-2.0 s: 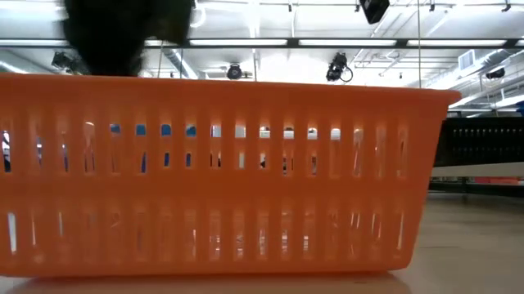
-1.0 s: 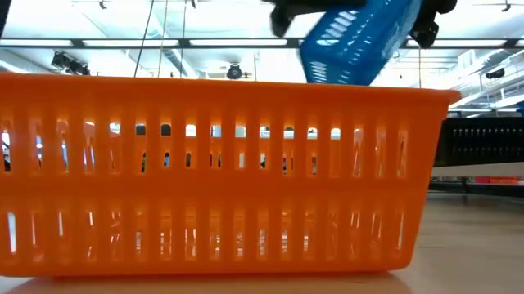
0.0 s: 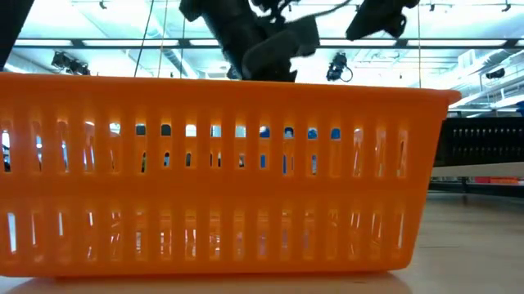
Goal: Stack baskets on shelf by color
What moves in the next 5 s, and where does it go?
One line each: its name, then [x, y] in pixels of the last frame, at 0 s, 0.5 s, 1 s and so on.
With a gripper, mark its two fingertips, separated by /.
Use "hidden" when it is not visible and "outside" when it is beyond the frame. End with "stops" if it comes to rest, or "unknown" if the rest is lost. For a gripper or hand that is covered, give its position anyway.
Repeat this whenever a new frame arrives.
blue plastic basket: [305, 163] [296, 183] stops
robot's left gripper: [302, 133]/[303, 133] [303, 124]/[306, 122] [274, 60]/[277, 59] [280, 32]/[283, 30] [292, 11]/[297, 5] outside outside [218, 2]/[223, 1] [209, 1]/outside outside outside
robot's right gripper: [348, 37]/[348, 41] [346, 69]/[348, 72] [352, 112]/[350, 121] [341, 126]/[337, 134] [310, 114]/[311, 120] [310, 113]/[309, 118] [313, 101]/[307, 110] [287, 16]/[272, 44] outside outside outside

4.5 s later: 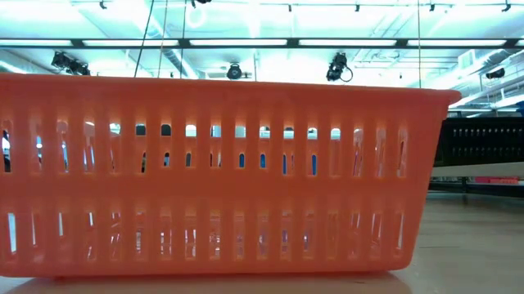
robot's left gripper: outside outside outside outside outside outside outside outside [237, 15]/outside outside outside
robot's right gripper: outside outside outside outside outside outside outside outside outside/[271, 35] [341, 71]/[332, 96] [341, 67]/[330, 93]

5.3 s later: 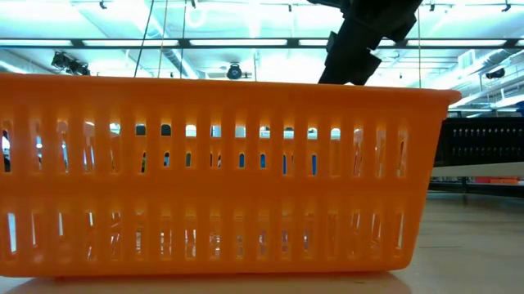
blue plastic basket: [296, 183] [296, 183] [296, 183] [296, 183] [296, 183] [296, 183] [296, 183] [296, 183] [296, 183] [296, 183] [308, 167]
robot's left gripper: outside outside outside outside [223, 49]/[218, 37] [226, 50]/[223, 40] [227, 51]/[223, 41] [225, 38]/[220, 27] [226, 48]/[222, 37] [226, 50]/[222, 39] [227, 55]/[224, 45]
robot's right gripper: [333, 61]/[322, 87] [332, 64]/[322, 90] [337, 65]/[326, 90] [311, 75]/[307, 91] [299, 122]/[299, 131] [300, 132]/[297, 136] outside outside/[256, 26] [298, 140]/[297, 143] [308, 187]/[307, 185] [312, 184]/[312, 184]

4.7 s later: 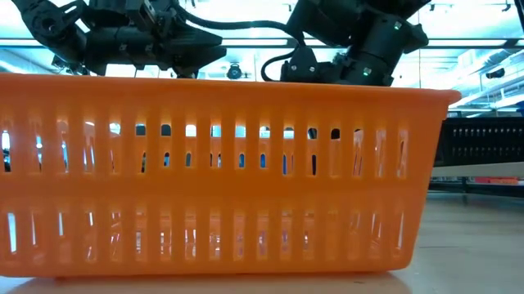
blue plastic basket: [296, 183] [316, 156] [346, 71] [411, 23] [436, 3] [507, 0] [522, 23] [522, 36] [522, 45] [522, 72] [522, 73]
robot's left gripper: [226, 51]/[222, 41] [227, 54]/[224, 45] [229, 60]/[228, 51] [229, 54]/[227, 44] stops
robot's right gripper: [307, 187]/[306, 186] [326, 156]/[326, 156] [351, 65]/[351, 65] outside outside outside outside outside outside outside outside

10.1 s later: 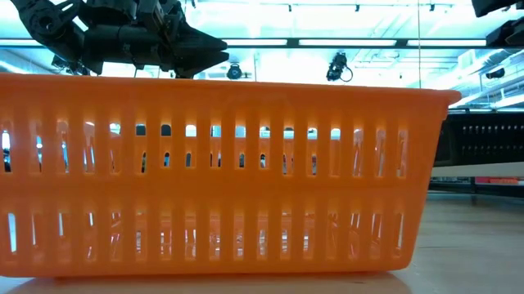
orange plastic basket: [211, 175] [211, 175] [211, 175] [211, 175] [211, 175] [211, 175] [211, 175] [211, 175] [211, 175] [211, 175] [199, 174]
black plastic basket: [481, 139] [481, 139] [462, 141] stops
robot's left gripper: [228, 56]/[227, 46] [228, 56]/[226, 46] [228, 57]/[226, 47] [228, 57]/[226, 47] [230, 44]/[227, 33] [205, 64]/[205, 56] [191, 55]/[191, 44] [179, 43]/[178, 30] [169, 36]/[167, 21] [166, 34]/[164, 18] [159, 29]/[157, 11]
robot's right gripper: outside outside outside/[517, 113] outside/[504, 64] outside/[413, 14] [450, 39]/[421, 65] outside/[348, 20] [365, 29]/[323, 71] [369, 19]/[328, 71] [337, 54]/[307, 89] [348, 159]/[323, 162]

